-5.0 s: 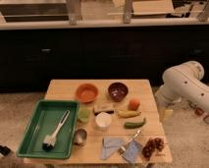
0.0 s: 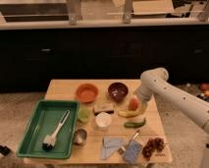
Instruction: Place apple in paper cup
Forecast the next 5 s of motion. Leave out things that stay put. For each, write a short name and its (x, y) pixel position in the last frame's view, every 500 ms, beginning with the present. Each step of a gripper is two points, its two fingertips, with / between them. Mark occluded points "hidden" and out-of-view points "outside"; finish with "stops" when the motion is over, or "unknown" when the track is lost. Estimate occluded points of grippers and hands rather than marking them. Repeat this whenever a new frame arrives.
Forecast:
red apple: (134, 104) (133, 104) (133, 104) (132, 104) (132, 104) (131, 104) (131, 103) (131, 103) stops
robot's right gripper: (141, 115)/(134, 97) (140, 115)/(133, 97) (140, 115)/(133, 98) (140, 115)/(133, 98) (140, 116)/(134, 99) (140, 116)/(134, 101) (139, 111)/(136, 103) (139, 111)/(137, 104) (138, 110)/(136, 105) (137, 110)/(135, 104) (134, 105)/(132, 102)

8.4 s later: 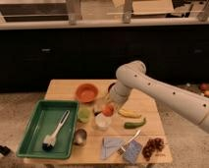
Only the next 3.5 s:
red apple: (108, 110) (106, 111) (104, 112) (103, 113) (105, 115) (106, 116) (104, 116) (103, 115)
robot's right gripper: (112, 110)/(111, 109) (110, 112)/(108, 111) (108, 113)/(107, 111) (107, 113)/(105, 112) (107, 114)/(106, 113) (110, 115)/(108, 115) (108, 115)/(106, 114) (111, 116)/(100, 112)

